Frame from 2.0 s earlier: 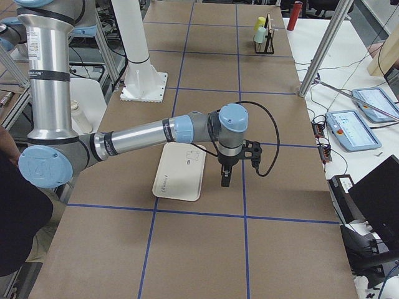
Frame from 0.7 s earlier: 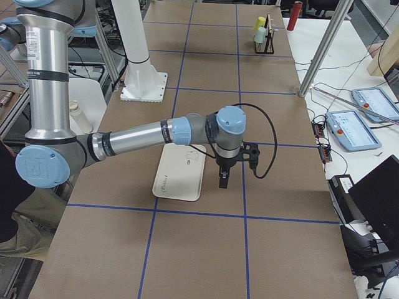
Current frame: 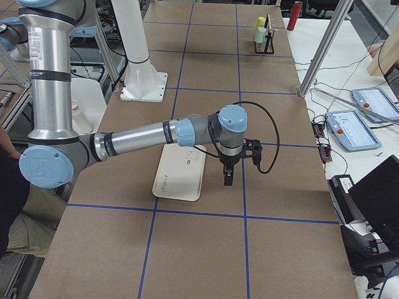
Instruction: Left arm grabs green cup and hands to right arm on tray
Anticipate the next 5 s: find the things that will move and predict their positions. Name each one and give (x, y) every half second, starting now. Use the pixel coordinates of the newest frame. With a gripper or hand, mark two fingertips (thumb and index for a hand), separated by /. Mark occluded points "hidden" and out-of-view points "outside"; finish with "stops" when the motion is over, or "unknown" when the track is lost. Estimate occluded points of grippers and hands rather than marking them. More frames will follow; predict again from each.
human hand: outside outside outside outside outside outside outside (80, 103)/(85, 109) (80, 103)/(82, 111) (81, 104)/(77, 114) outside
robot's left gripper: outside outside (231, 1)/(229, 6) (246, 14)/(245, 20) (255, 22)/(254, 29) (259, 28)/(258, 35) (262, 30)/(261, 37) (261, 31)/(260, 38) (262, 31)/(261, 37) (263, 31)/(262, 36) (263, 20)/(262, 26)
robot's right gripper: (227, 164)/(228, 183) (229, 161)/(231, 180) (225, 155)/(229, 174) (223, 154)/(227, 173) stops

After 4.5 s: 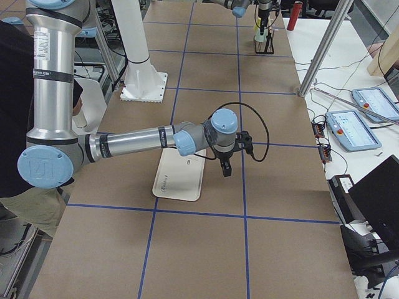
light green cup: (260, 35) (256, 29) (252, 23) (248, 19) (243, 20) (238, 22) (233, 22) (224, 17) (215, 16) (212, 17) (210, 18)
robot's left gripper: (263, 31)/(262, 36) (263, 20)/(262, 26) (259, 10)/(258, 16) (246, 18)/(248, 21) (238, 27)/(242, 27) (237, 27)/(244, 23) (230, 22)/(238, 15) (219, 19)/(228, 11) (213, 19)/(222, 11) (210, 21)/(219, 13) (207, 23)/(216, 15)
robot's right gripper: (221, 155)/(226, 173) (221, 153)/(226, 171) (226, 148)/(231, 166) (236, 120)/(238, 137) (232, 81)/(231, 97) (226, 60)/(223, 78) (221, 46)/(218, 64) (217, 30)/(212, 48) (213, 24)/(208, 41) (208, 21)/(204, 36) (207, 21)/(204, 32)

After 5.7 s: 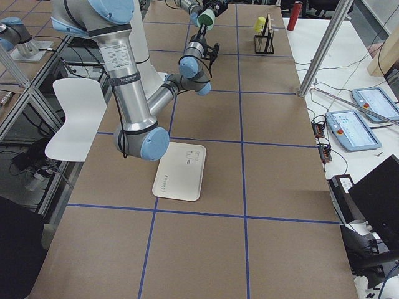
light green cup: (206, 19) (205, 27) (212, 57) hidden hidden hidden (252, 126) (231, 135) (209, 145) (193, 156) (186, 162)
robot's left gripper: (204, 24)/(216, 15) (206, 22)/(218, 10) (219, 22)/(231, 10) (227, 28)/(238, 18) (227, 31)/(238, 23) (227, 33)/(239, 24) (227, 33)/(238, 25) (227, 35)/(238, 28) stops
robot's right gripper: (205, 26)/(205, 27) (204, 35)/(204, 35) (212, 62)/(212, 63) (224, 88)/(224, 89) (234, 100)/(234, 101) (243, 116)/(243, 117) (250, 130)/(250, 130) (228, 143)/(228, 143) (204, 152)/(204, 153) (191, 162)/(191, 163) (187, 166)/(187, 167)

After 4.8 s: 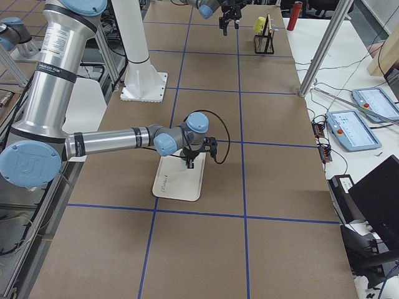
robot's left gripper: (227, 37)/(237, 30) (227, 36)/(237, 30) (228, 35)/(238, 29) (237, 29)/(243, 26) (245, 15)/(246, 17) outside/(236, 4) outside outside stops
robot's right gripper: (188, 165)/(188, 165) (186, 166)/(186, 168) (192, 151)/(193, 167) (214, 140)/(214, 157) (233, 139)/(234, 156) (237, 145)/(239, 163) (236, 152)/(239, 171) stops

